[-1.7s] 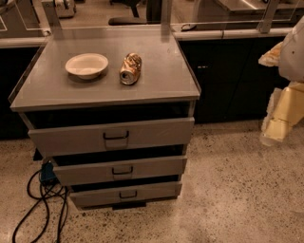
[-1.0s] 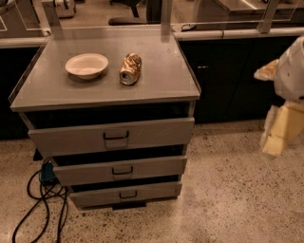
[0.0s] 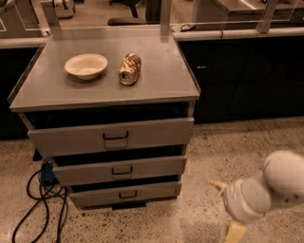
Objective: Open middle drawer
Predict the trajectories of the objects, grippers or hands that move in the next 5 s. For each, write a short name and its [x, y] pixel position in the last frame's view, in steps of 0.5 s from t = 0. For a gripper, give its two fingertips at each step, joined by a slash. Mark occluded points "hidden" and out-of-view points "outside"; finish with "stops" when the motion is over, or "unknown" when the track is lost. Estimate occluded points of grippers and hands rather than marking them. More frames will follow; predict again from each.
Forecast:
robot gripper: [209, 182]/[227, 241] [190, 204]/[206, 241] [179, 205]/[193, 241] [176, 198]/[188, 241] [174, 182]/[186, 231] [168, 162]/[178, 212] [159, 152]/[169, 200] [153, 149]/[164, 195] [151, 150]/[160, 194] [148, 151]/[157, 194] [148, 154]/[155, 195]

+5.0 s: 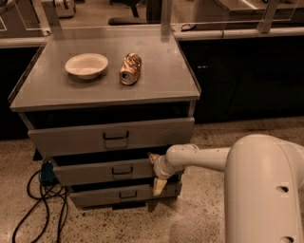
gray drawer with black handle: [120, 166] [120, 166] [120, 167] [120, 167] [120, 168] [120, 171] [120, 173] [119, 175] [120, 178] [121, 181] [121, 183]
robot gripper: [148, 154]/[155, 195] [148, 154]/[153, 192] [147, 155]/[150, 184] [147, 157]/[148, 175] [146, 158]/[148, 173] [146, 161]/[148, 174] [146, 163]/[148, 177] [147, 166]/[149, 179] [150, 171]/[151, 184] [153, 176]/[153, 188] [154, 179]/[155, 191]

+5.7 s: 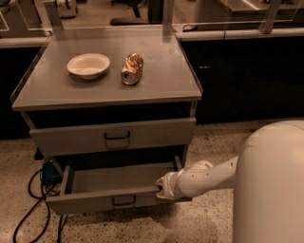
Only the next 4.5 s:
gray drawer with black handle: [121, 186] [120, 189] [120, 192] [119, 193] [119, 195] [118, 198] stops
robot gripper: [156, 183]/[157, 195] [157, 188]/[158, 200] [159, 194]/[160, 206] [159, 197]/[160, 209] [159, 200]/[160, 213] [159, 204]/[160, 217] [160, 207]/[161, 220] [160, 207]/[161, 220] [160, 207]/[161, 220] [163, 195]/[167, 237]

